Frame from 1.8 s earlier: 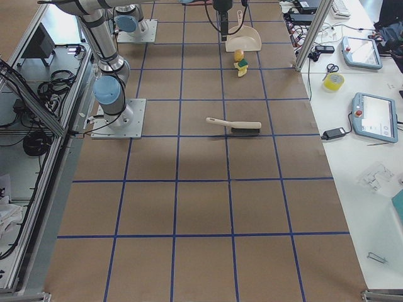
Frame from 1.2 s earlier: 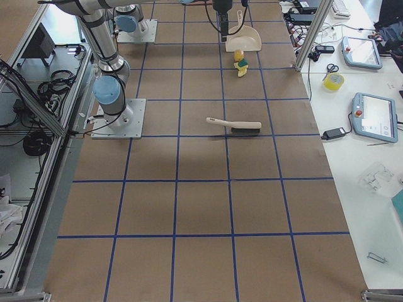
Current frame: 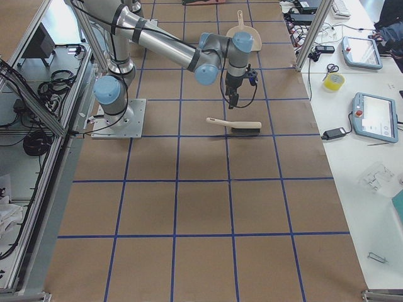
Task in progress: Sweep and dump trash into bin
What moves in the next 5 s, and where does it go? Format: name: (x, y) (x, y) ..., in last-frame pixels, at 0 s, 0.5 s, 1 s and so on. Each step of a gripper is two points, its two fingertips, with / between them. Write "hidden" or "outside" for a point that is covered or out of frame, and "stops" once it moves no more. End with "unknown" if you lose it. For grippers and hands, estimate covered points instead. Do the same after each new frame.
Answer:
beige hand brush: (238, 126) (238, 126) (238, 126) (238, 126) (238, 126) (238, 122) (239, 108) (240, 94) (238, 77) (231, 72) (229, 70)
robot's left gripper: (230, 1)/(218, 6) (241, 9)/(228, 10) (244, 15)/(231, 14) (247, 18)/(234, 17) (248, 20)/(235, 20) (247, 22)/(235, 22) (247, 23)/(235, 22) (247, 23)/(235, 22) (246, 23)/(235, 22) (243, 24)/(238, 24) (244, 24)/(239, 23)
robot's right gripper: (227, 96)/(230, 109) (221, 112)/(222, 125) (217, 115)/(216, 128) (214, 117)/(214, 129) (213, 120)/(212, 127) (213, 121)/(213, 125) (214, 114)/(214, 117) (215, 92)/(216, 95) (213, 76)/(214, 78) (208, 69)/(208, 71) (205, 65)/(205, 67)

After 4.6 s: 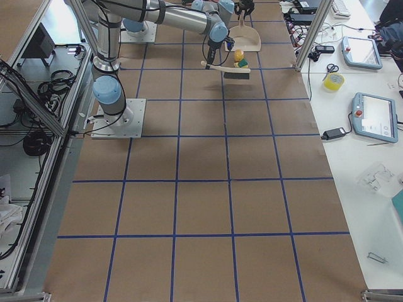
beige hand brush: (230, 71) (229, 70) (228, 69) (228, 67) (229, 64) (231, 60) (232, 56) (233, 52) (234, 47) (236, 44) (238, 44)
yellow-orange food lump: (239, 55) (239, 55) (239, 55) (239, 55) (238, 52) (238, 49) (237, 46) (235, 42) (233, 38) (235, 36) (236, 35)
green and yellow sponge: (241, 65) (241, 65) (241, 64) (241, 63) (242, 60) (242, 56) (242, 52) (241, 46) (240, 40) (244, 38) (246, 37)
robot's right gripper: (207, 68)/(207, 70) (205, 65)/(204, 67) (206, 63)/(205, 66) (207, 63)/(207, 65) (209, 61)/(209, 63) (210, 57)/(210, 59) (211, 52)/(210, 54) (213, 47)/(212, 50) (213, 42)/(212, 45) (214, 39)/(214, 42) (215, 39)/(215, 41)

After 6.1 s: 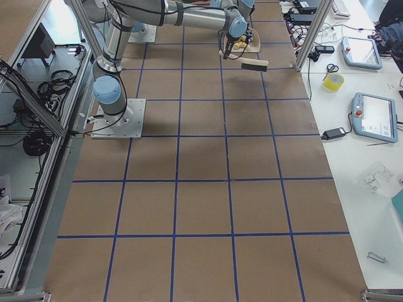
beige hand brush: (248, 63) (248, 85) (249, 106) (248, 124) (246, 126) (244, 128) stops
beige dustpan: (242, 37) (237, 24) (231, 11) (227, 1) hidden hidden hidden hidden hidden hidden hidden
yellow-orange food lump: (237, 37) (232, 24) (228, 11) (224, 1) hidden hidden hidden hidden hidden hidden hidden
green and yellow sponge: (244, 39) (241, 25) (237, 11) (234, 1) hidden hidden hidden hidden hidden hidden hidden
pale yellow food scrap: (240, 45) (236, 30) (233, 14) (230, 3) hidden hidden hidden hidden hidden hidden hidden
robot's left gripper: (243, 24)/(239, 24) (243, 19)/(239, 18) (239, 4)/(235, 4) outside outside outside outside outside outside outside outside
robot's right gripper: (225, 57)/(225, 60) (230, 79)/(229, 83) (224, 111)/(224, 115) (223, 122)/(223, 126) (221, 124)/(221, 128) (220, 124)/(221, 130) (223, 118)/(224, 131) (231, 100)/(231, 114) (236, 54)/(235, 68) (230, 25)/(228, 38) (215, 27)/(211, 40)

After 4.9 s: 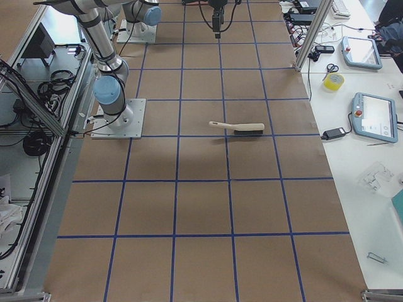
robot's right gripper: (220, 25)/(217, 38) (210, 29)/(208, 42) stops

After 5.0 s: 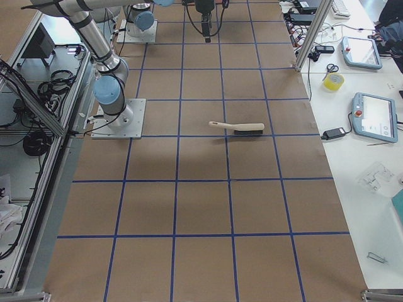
beige dustpan: hidden (231, 7) (239, 18) (245, 28) (242, 32) (240, 36) stops
robot's left gripper: outside outside (245, 7)/(240, 7) (246, 16)/(241, 16) (243, 22)/(239, 22) (241, 24)/(236, 24) (243, 22)/(236, 22) (248, 10)/(237, 11) outside outside outside

